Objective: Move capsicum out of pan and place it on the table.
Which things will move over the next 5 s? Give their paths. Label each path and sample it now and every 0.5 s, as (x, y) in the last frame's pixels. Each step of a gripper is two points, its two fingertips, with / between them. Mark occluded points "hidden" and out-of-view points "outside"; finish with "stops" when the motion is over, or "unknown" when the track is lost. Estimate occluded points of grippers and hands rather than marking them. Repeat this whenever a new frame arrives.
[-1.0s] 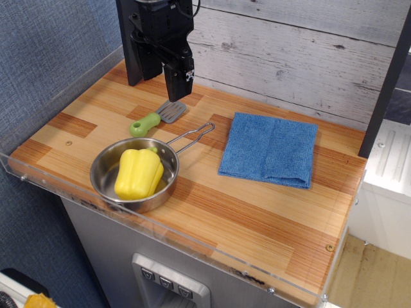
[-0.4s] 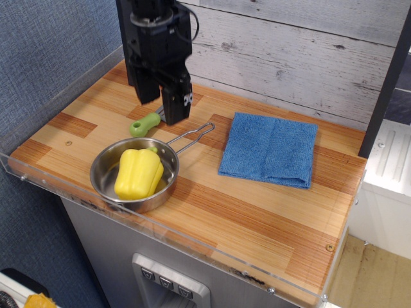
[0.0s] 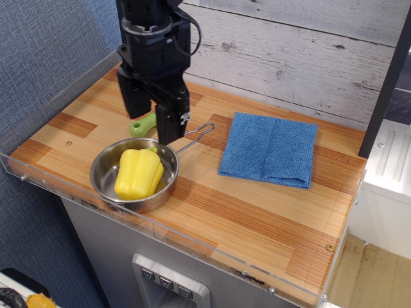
yellow capsicum: (139, 174) (139, 174) (139, 174) (134, 176) (131, 176) (135, 172) (135, 167) (131, 164) (130, 162) (144, 107) (198, 84)
steel pan with wire handle: (137, 173) (137, 173) (137, 173) (140, 175) (143, 176) (143, 173) (146, 171) (140, 170) stops
black robot gripper: (139, 115)/(170, 141) (116, 138)/(151, 166) (105, 162)/(145, 190) (106, 169)/(142, 195) (109, 168)/(134, 187) (119, 169)/(134, 179) (111, 168)/(145, 189) (108, 165)/(143, 187) (109, 164)/(143, 185) (123, 106)/(159, 130) (179, 83)/(211, 108)

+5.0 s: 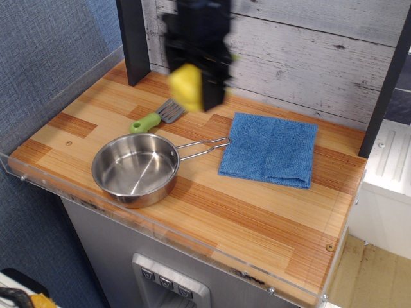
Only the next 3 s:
yellow capsicum: (198, 84) (240, 136) (222, 182) (217, 203) (224, 196) stops
black robot gripper: (179, 83)/(211, 108) (218, 134)/(250, 163) (199, 181)/(229, 213) (192, 201)/(219, 235) (194, 200)/(223, 234) (178, 131)/(212, 164) (143, 87)/(171, 116)

